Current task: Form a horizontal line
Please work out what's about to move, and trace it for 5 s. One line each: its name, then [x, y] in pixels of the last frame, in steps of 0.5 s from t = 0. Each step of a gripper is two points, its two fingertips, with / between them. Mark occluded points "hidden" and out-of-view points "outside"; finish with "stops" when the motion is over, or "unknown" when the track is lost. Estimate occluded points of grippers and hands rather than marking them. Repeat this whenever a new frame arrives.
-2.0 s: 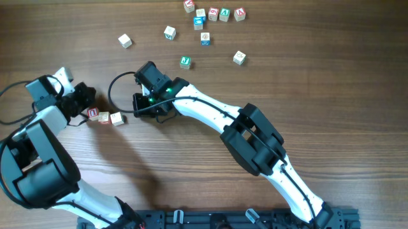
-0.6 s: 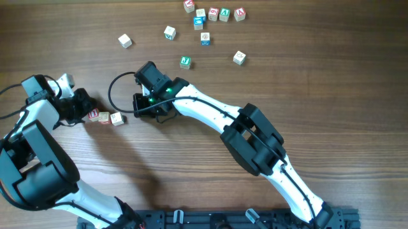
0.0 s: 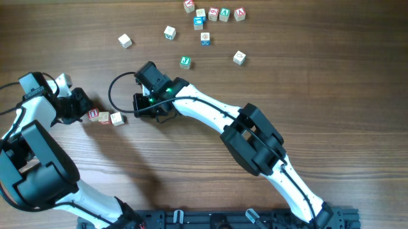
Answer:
left gripper: [91, 106]/[89, 109] [97, 108]/[94, 111] [93, 105]/[91, 107] [89, 100]/[86, 103] [89, 98]/[87, 101] [91, 99]/[88, 102] [95, 103]/[92, 106] [96, 104]/[93, 106] [92, 102]/[89, 105] [86, 101]/[84, 104] [81, 100]/[78, 104]

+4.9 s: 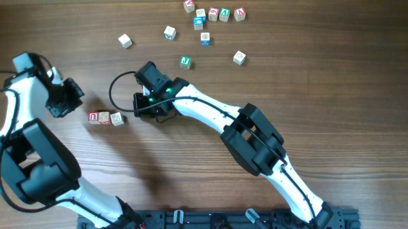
right gripper: [135, 114]/[135, 111] [133, 115]/[133, 111] [126, 114]/[126, 110] [124, 113]/[124, 109] [122, 118]/[122, 114] [125, 117]/[125, 113] [124, 119]/[124, 115] [122, 121]/[122, 117] [121, 122]/[121, 118] stops

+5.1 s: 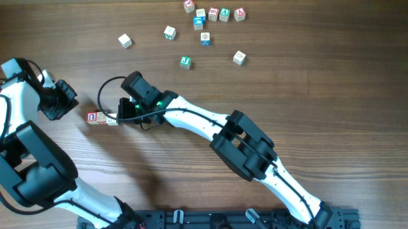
right gripper: [119, 122]/[119, 118] [118, 123]/[118, 119] [113, 130]/[112, 126] [107, 130]/[106, 127] [105, 130]/[104, 126] [108, 131]/[107, 127] [112, 128]/[112, 124] [113, 126]/[113, 122] [111, 126]/[111, 122] [111, 126]/[111, 123] [109, 128]/[109, 124]

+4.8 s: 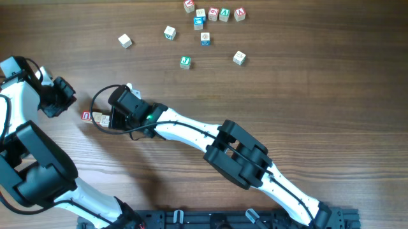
right gripper: [110, 127]/[110, 123] [107, 131]/[107, 127] [103, 134]/[103, 131] [101, 136]/[101, 132] [101, 135]/[101, 131] [100, 134]/[100, 130] [100, 133]/[100, 129] stops

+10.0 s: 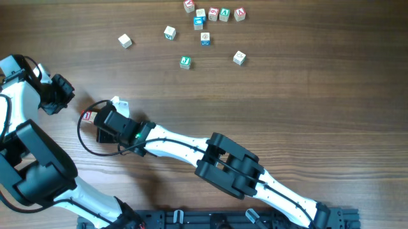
right gripper: [99, 131]/[99, 127] [99, 130]/[99, 127] [98, 130]/[99, 127] [98, 130]/[99, 126] [98, 130]/[99, 126] [98, 130]/[99, 126] [99, 130]/[99, 126] [102, 132]/[102, 129] [105, 135]/[105, 131] [113, 122]/[114, 118] [129, 87]/[131, 83]

